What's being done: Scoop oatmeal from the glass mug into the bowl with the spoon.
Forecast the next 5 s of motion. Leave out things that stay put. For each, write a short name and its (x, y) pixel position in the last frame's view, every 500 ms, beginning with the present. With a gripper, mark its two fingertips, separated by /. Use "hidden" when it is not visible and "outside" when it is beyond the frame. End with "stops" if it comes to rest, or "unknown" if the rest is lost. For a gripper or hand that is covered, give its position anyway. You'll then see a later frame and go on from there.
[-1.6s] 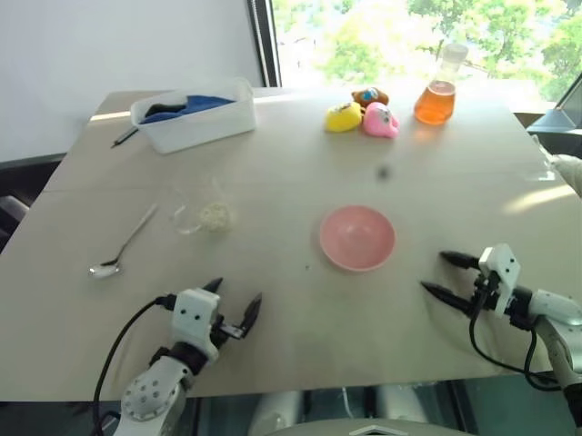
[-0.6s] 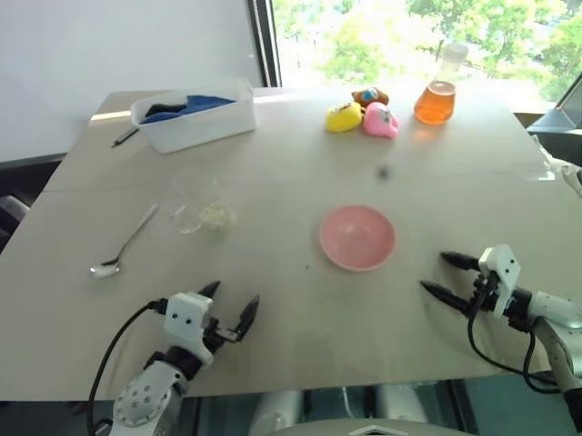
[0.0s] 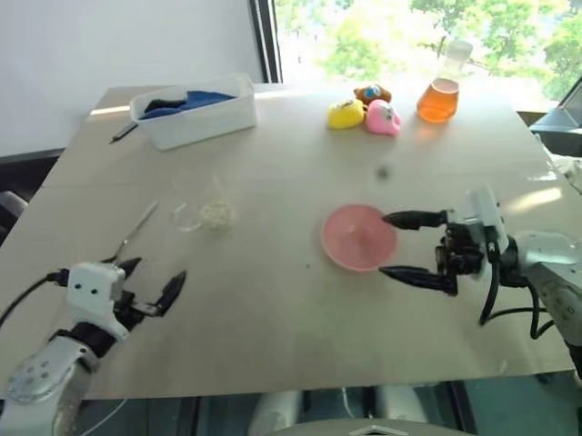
metal spoon: (123, 245) (119, 246) (114, 247) (118, 261) (158, 318) (222, 288) (284, 245) (297, 245) (298, 245) (301, 235) (309, 201)
glass mug: (202, 203) (196, 205) (190, 206) (185, 207) (183, 209) (186, 206) (185, 205) (181, 207) stops
spoonful of oatmeal: (215, 216) (210, 217) (206, 218) (201, 219) (198, 222) (202, 217) (201, 217) (196, 219) stops
left gripper: (141, 258)/(185, 271) (132, 255)/(162, 264) (123, 252)/(138, 257) (119, 263)/(124, 266) (156, 322)/(161, 325) (221, 289)/(225, 292) (281, 246)/(285, 250) (295, 246)/(299, 249) (295, 247)/(299, 251) (274, 238)/(285, 245) (196, 230)/(222, 237)
right gripper: (381, 218)/(378, 269) (373, 213)/(368, 265) (366, 209)/(359, 262) (361, 207)/(353, 260) (359, 212)/(351, 263) (339, 208)/(325, 239) (321, 202)/(298, 211) (317, 202)/(296, 205) (310, 202)/(304, 203) (318, 190)/(313, 191) (332, 153)/(328, 153)

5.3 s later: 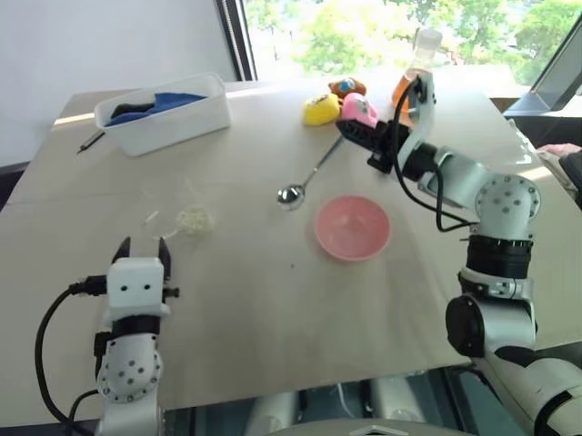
metal spoon: (314, 172) (306, 162) (308, 164) (312, 167) (315, 171) (316, 171) (299, 142) (292, 162) (288, 185) (297, 183) (306, 174)
glass mug: (178, 208) (178, 208) (181, 205) (181, 204) (189, 212) (192, 208) (231, 200) (263, 197) (279, 196) (287, 195) (289, 194)
spoonful of oatmeal: (193, 221) (193, 221) (196, 217) (196, 216) (204, 215) (204, 216) (242, 215) (270, 217) (283, 217) (288, 210) (288, 199)
left gripper: (129, 236)/(162, 237) (112, 223)/(144, 223) (122, 224)/(153, 224) (139, 218)/(164, 219) (149, 214)/(160, 218) (153, 203)/(160, 204) (197, 195)/(205, 197) (233, 188)/(240, 191) (254, 178)/(260, 182) (263, 171)/(270, 175) (265, 170)/(271, 174)
right gripper: (340, 124)/(336, 124) (336, 108)/(332, 109) (338, 110)/(333, 111) (342, 114)/(337, 115) (344, 120)/(339, 120) (344, 120)/(340, 121) (331, 78)/(326, 79) (303, 107)/(298, 110) (285, 145)/(280, 148) (302, 139)/(296, 141) (323, 127)/(319, 129)

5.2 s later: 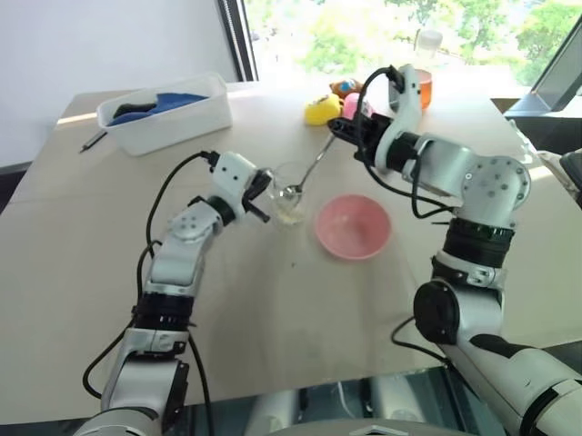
metal spoon: (309, 170) (323, 159) (327, 157) (346, 166) (369, 177) (379, 191) (371, 181) (356, 154) (315, 162) (303, 176) (302, 182)
spoonful of oatmeal: (288, 194) (288, 178) (296, 173) (315, 185) (339, 200) (355, 221) (351, 228) stops
left gripper: (266, 170)/(272, 173) (266, 169)/(273, 173) (268, 171)/(275, 174) (269, 170)/(275, 173) (269, 170)/(275, 173) (269, 170)/(276, 174) (270, 171)/(276, 175) (269, 172)/(275, 176) (266, 175)/(272, 179) (261, 180)/(272, 187) (251, 187)/(272, 201)
right gripper: (332, 122)/(327, 124) (362, 117)/(357, 119) (371, 118)/(366, 120) (387, 124)/(383, 126) (406, 134)/(401, 135) (402, 144)/(396, 146) (377, 134)/(371, 138) (384, 101)/(379, 102) (340, 105)/(335, 107) (337, 88)/(328, 90) (375, 67)/(361, 70)

